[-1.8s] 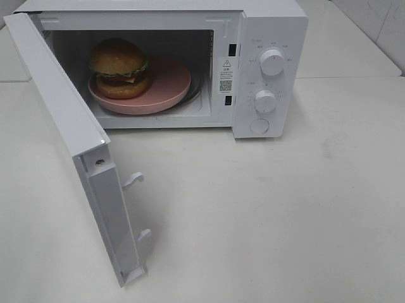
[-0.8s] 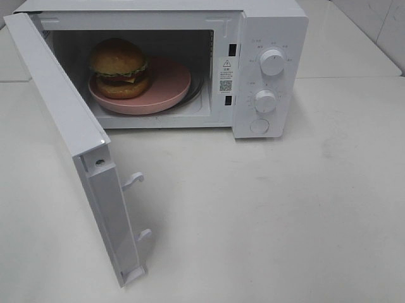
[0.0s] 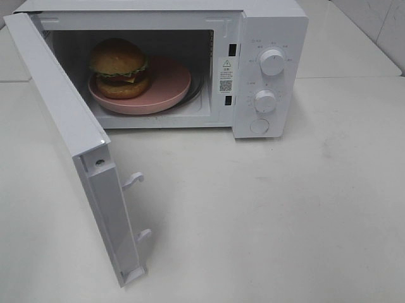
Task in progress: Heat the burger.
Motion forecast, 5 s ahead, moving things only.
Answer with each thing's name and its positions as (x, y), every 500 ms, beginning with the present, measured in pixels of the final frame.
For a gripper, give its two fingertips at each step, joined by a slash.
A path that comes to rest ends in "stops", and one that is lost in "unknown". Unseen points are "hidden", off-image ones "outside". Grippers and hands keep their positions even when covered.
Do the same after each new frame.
white microwave door: (77, 145) (77, 145) (77, 145) (81, 142) (100, 125) (120, 108) (129, 83) (130, 79) (130, 76) stops
left gripper: outside outside outside outside outside (78, 90)/(80, 93) (105, 76)/(108, 80) (135, 62)/(139, 65) (164, 66)/(168, 69) (166, 81)/(170, 84) (180, 131)/(180, 136)

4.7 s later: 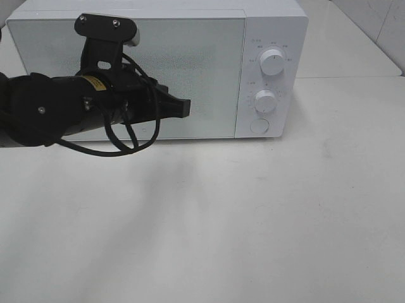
left gripper: (163, 88)/(166, 91) (191, 159)/(189, 165) (118, 182)/(115, 189) outside outside outside outside outside outside outside outside

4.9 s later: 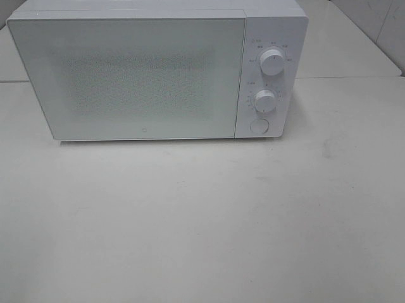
right gripper: outside outside outside outside (362, 44)/(365, 37) (331, 59)/(335, 53) (302, 83)/(308, 80) (279, 100)/(291, 99) (265, 106)/(289, 105) (251, 111)/(286, 111) (247, 106)/(286, 106)

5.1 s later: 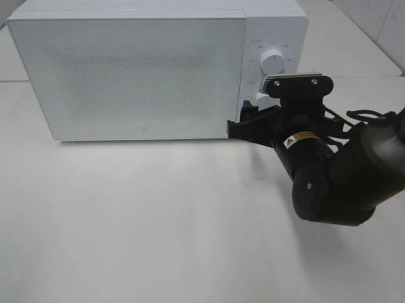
right gripper: (247, 105)/(286, 105) (247, 101)/(286, 101) (244, 100)/(282, 100) (246, 99)/(283, 100) (249, 99)/(282, 99) (254, 99)/(276, 100) (254, 99)/(276, 100) (256, 96)/(275, 104) (260, 92)/(271, 109) (262, 91)/(267, 111) (267, 90)/(262, 112)

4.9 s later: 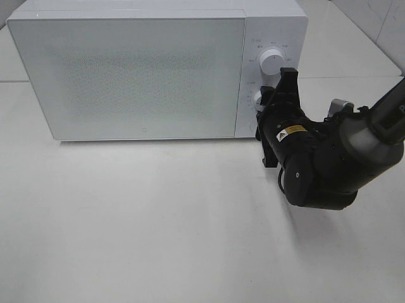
right gripper: (266, 90)/(263, 112) (268, 90)/(261, 112) (268, 90)/(261, 112) (270, 89)/(263, 123) (271, 91)/(266, 131) (268, 116)/(264, 144) (263, 155)/(259, 162) (257, 194)/(253, 180) (306, 235)/(299, 224) (339, 219)/(330, 205) outside

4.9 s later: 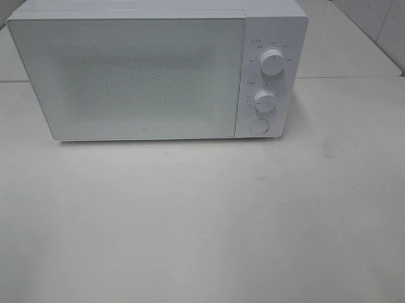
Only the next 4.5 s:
right gripper: outside outside outside outside outside outside outside (371, 69)/(373, 61) (367, 92)/(371, 83) (328, 117)/(332, 111)

